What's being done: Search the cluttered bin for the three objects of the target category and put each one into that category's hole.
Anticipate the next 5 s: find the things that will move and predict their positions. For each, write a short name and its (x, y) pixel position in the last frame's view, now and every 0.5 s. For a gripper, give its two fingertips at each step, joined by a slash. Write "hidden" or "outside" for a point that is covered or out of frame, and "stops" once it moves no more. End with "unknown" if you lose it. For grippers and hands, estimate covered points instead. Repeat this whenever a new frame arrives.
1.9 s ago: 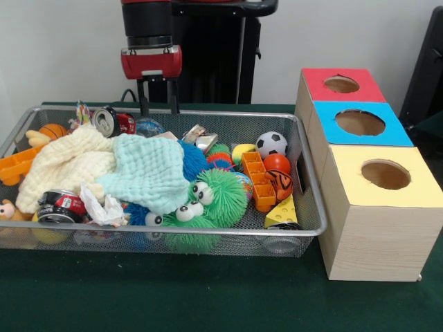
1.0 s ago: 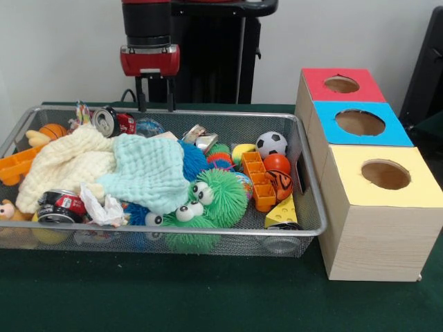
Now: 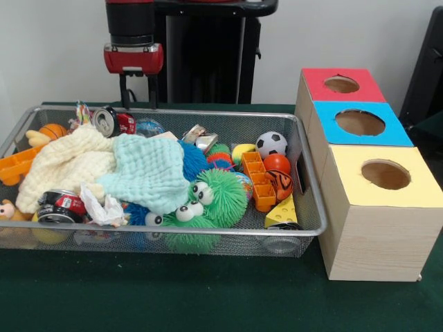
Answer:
gripper: (149, 108)/(128, 107) (150, 108)/(129, 108) (150, 108)/(129, 108) (142, 106)/(122, 106) (132, 100)/(112, 99) (145, 102)/(125, 102) (147, 103)/(126, 102) (146, 101)/(125, 100) (135, 107)/(113, 106) (126, 114)/(104, 112) (141, 117)/(118, 115)

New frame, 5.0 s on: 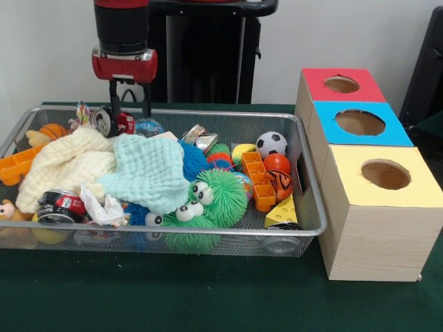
gripper: (140, 117)/(117, 115) (153, 118)/(130, 117) (152, 118)/(129, 116) (155, 125)/(133, 124) (155, 130)/(133, 129) (150, 135)/(129, 134) (149, 137)/(127, 135) stops

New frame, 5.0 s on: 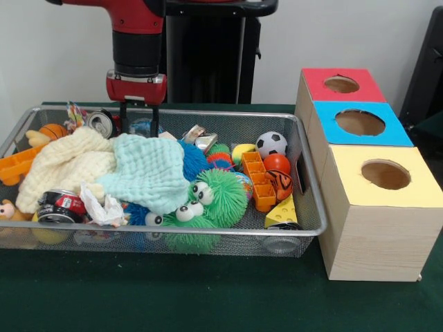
gripper: (147, 137)/(125, 135) (146, 137)/(126, 136) (137, 138)/(137, 138) (136, 138)/(136, 138) (131, 138)/(131, 138) (125, 132)/(125, 132) (120, 124)/(120, 124) (123, 123)/(115, 122) (131, 125)/(109, 122) (133, 125)/(112, 121) (143, 125)/(121, 122)

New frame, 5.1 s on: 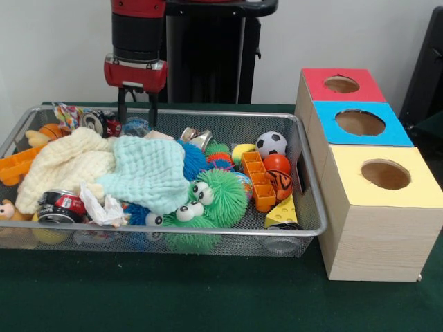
gripper: (143, 125)/(121, 122) (149, 124)/(128, 121) (143, 122)/(122, 120) (145, 123)/(124, 122) (154, 124)/(134, 124) (157, 126)/(136, 126) (152, 124)/(131, 124) (147, 121)/(126, 122) (160, 121)/(139, 122) (169, 122)/(148, 123) (154, 121)/(133, 122)

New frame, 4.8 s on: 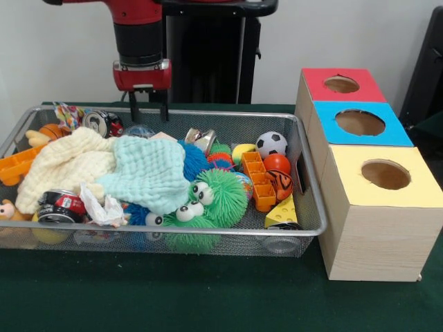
gripper: (159, 121)/(138, 122) (147, 121)/(126, 121) (155, 124)/(134, 125) (151, 125)/(130, 126) (143, 130)/(122, 131) (143, 133)/(121, 133) (140, 138)/(118, 138) (151, 144)/(129, 145) (150, 144)/(127, 145) (141, 146)/(135, 146) (136, 147)/(136, 147)

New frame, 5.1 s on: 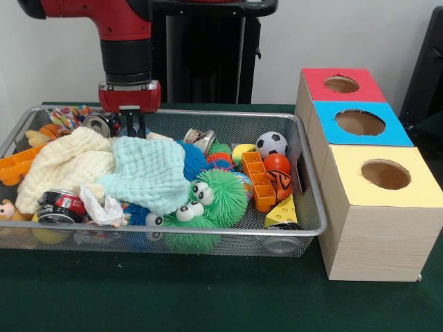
gripper: (136, 147)/(136, 147) (132, 145)/(132, 145) (123, 135)/(123, 135) (122, 134)/(119, 134) (136, 135)/(114, 135) (136, 134)/(114, 134) (133, 129)/(111, 129) (143, 124)/(122, 124) (154, 125)/(133, 125) (161, 129)/(140, 131) (155, 130)/(135, 132)

